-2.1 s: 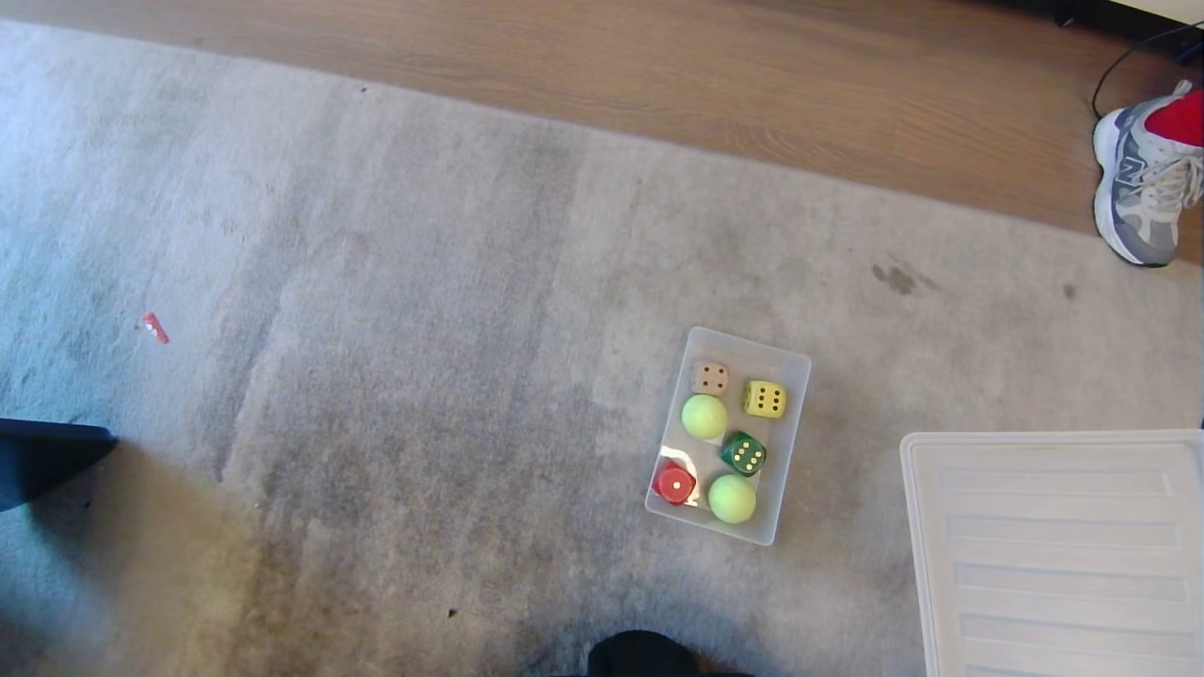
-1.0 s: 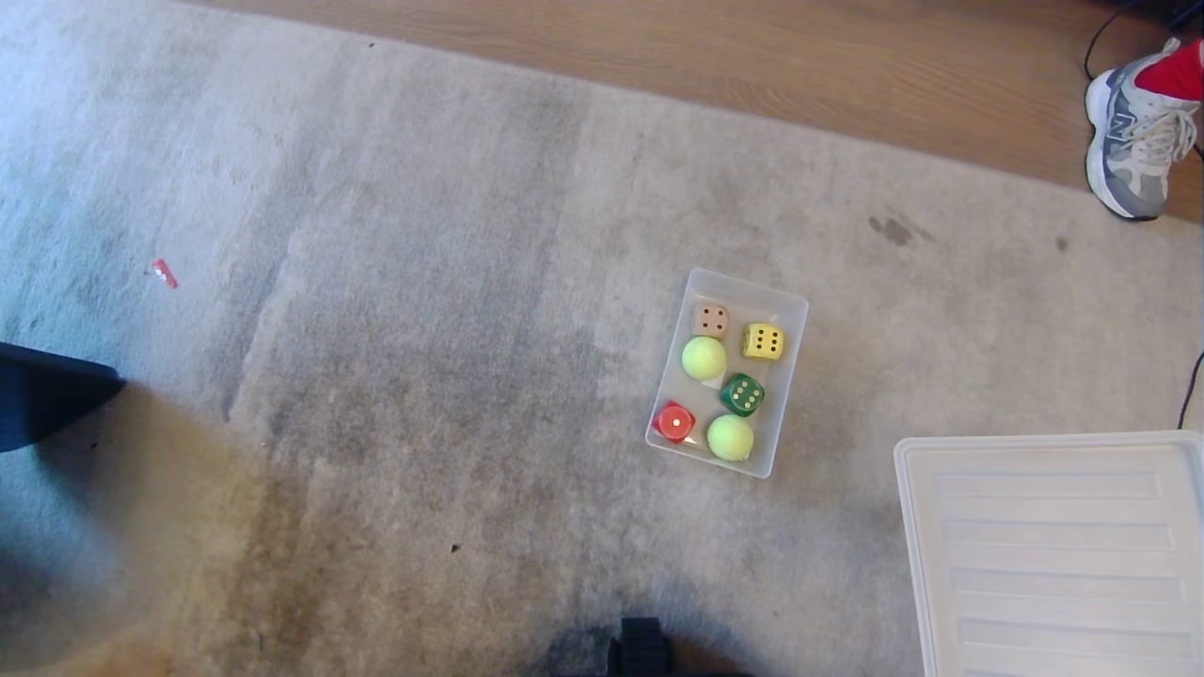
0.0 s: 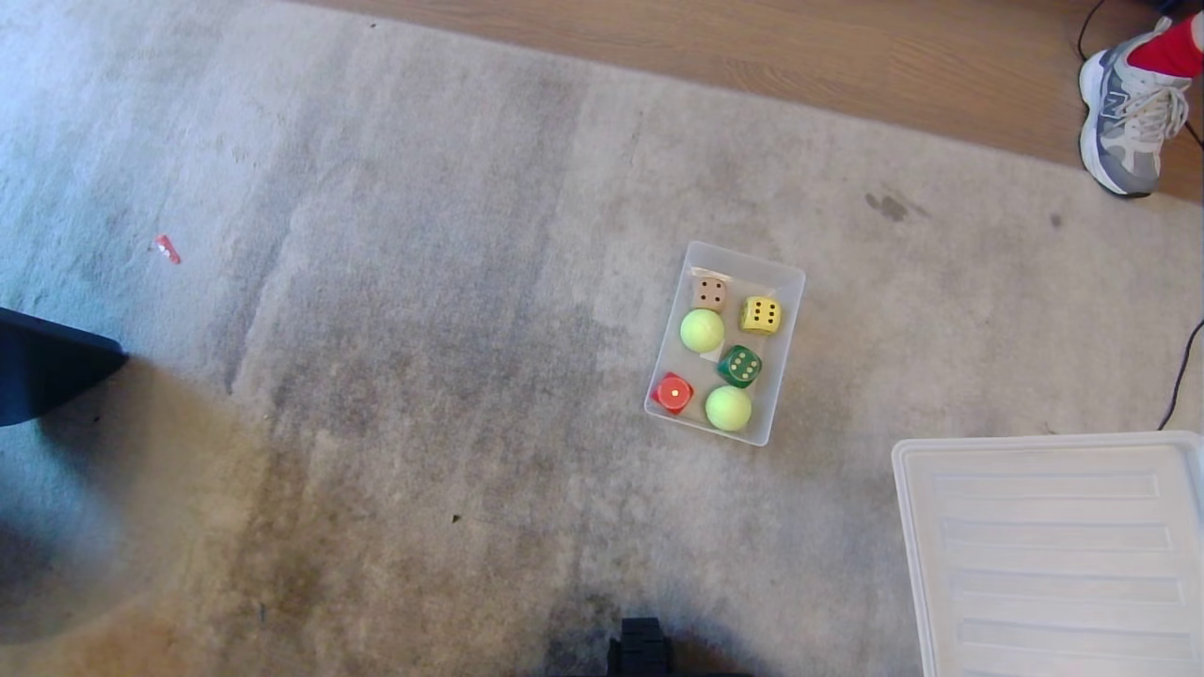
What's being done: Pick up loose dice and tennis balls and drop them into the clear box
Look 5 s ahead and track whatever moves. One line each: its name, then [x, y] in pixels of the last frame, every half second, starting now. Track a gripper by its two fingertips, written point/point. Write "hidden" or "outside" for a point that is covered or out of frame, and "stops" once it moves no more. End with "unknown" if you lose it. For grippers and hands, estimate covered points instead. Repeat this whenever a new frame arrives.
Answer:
translucent plastic lid: [1102, 668] [1103, 616] [1099, 547] [949, 390] [824, 347] [770, 316] [741, 312] [720, 331] [720, 340] [727, 344] [730, 346]
robot's right gripper: outside outside outside [1057, 396]/[1063, 397] [911, 356]/[915, 358] [845, 330]/[849, 331] [807, 330]/[811, 332] [782, 357]/[785, 358] [780, 377]/[784, 378] [795, 383]/[798, 384] [778, 374]/[807, 384]

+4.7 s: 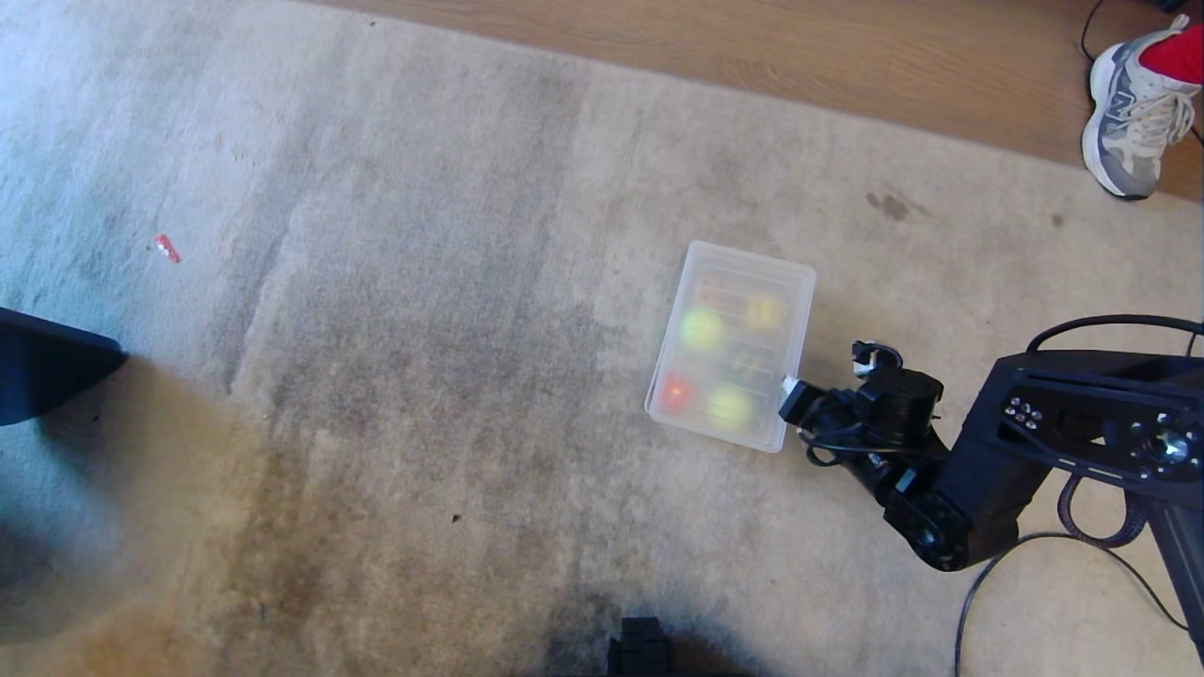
robot's right gripper: [793, 381]/[801, 384] [769, 367]/[808, 380] [756, 364]/[806, 380] [776, 364]/[816, 382] [815, 398]/[816, 399] [826, 405]/[827, 406] [808, 391]/[809, 391] [790, 392]/[791, 392] [802, 397]/[803, 398] [854, 420]/[855, 420] [1028, 494]/[1029, 494]

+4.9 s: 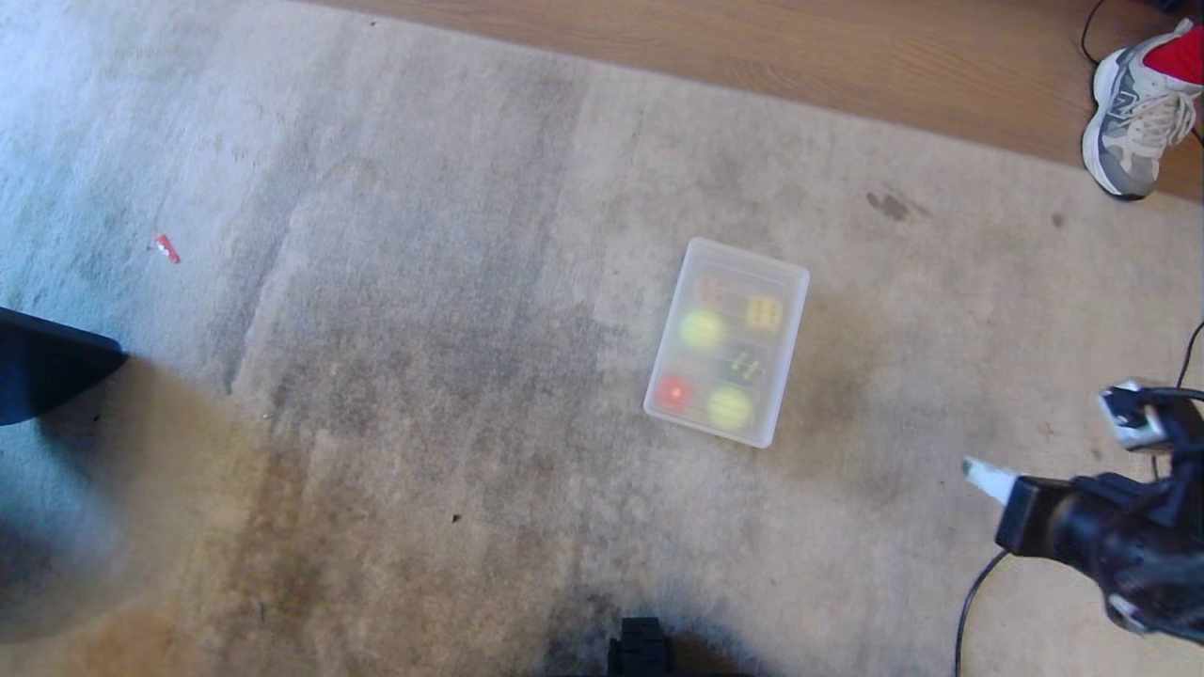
translucent plastic lid: [726, 342] [726, 342] [726, 342] [726, 342] [726, 343] [724, 349] [716, 373] [710, 398] [704, 424] [699, 449] [697, 477]
robot's right gripper: [970, 464]/[972, 464] [1162, 642]/[1164, 642] outside outside stops

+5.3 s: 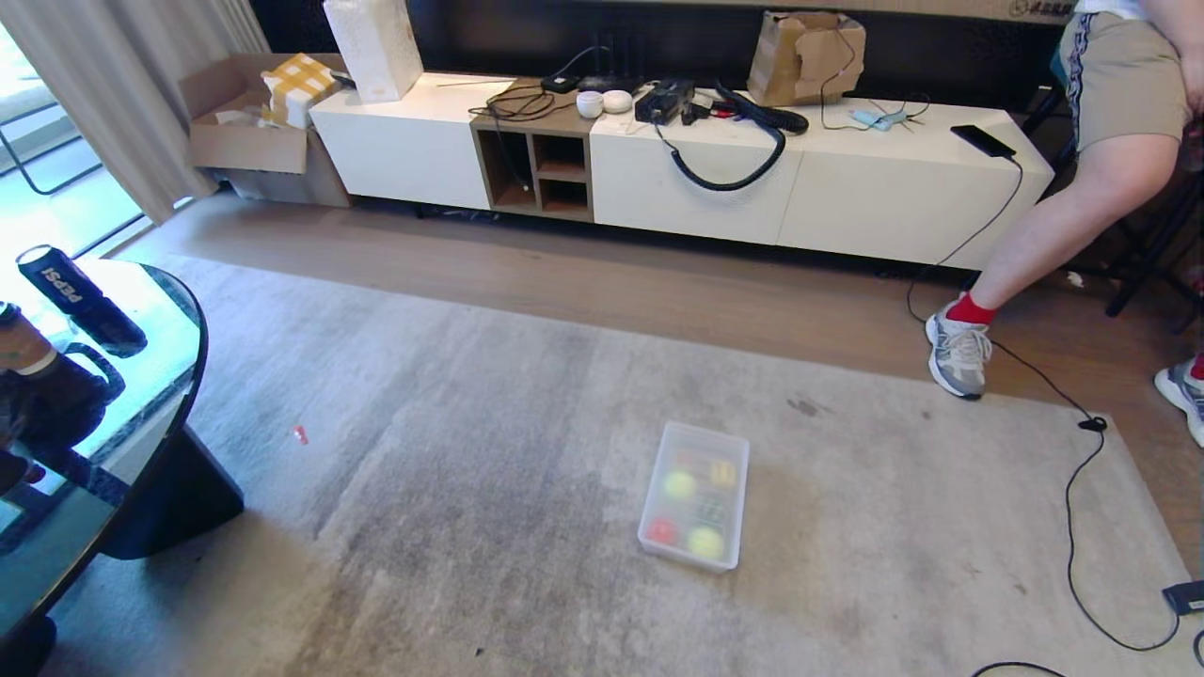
translucent plastic lid: [694, 495] [693, 522] [692, 547] [699, 562] [719, 565] [806, 599] [917, 645] [1044, 675] hidden hidden hidden

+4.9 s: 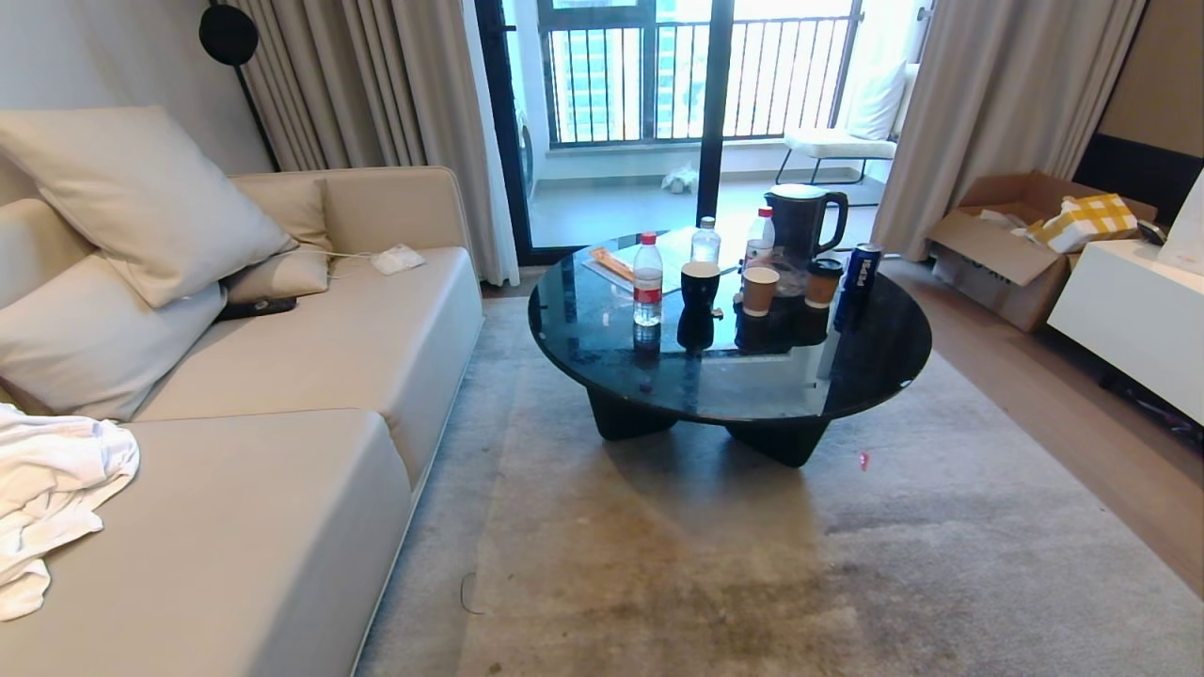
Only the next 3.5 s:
translucent plastic lid: hidden hidden hidden [1151, 675] [1119, 674] [1067, 647] [1046, 622] [1046, 622]

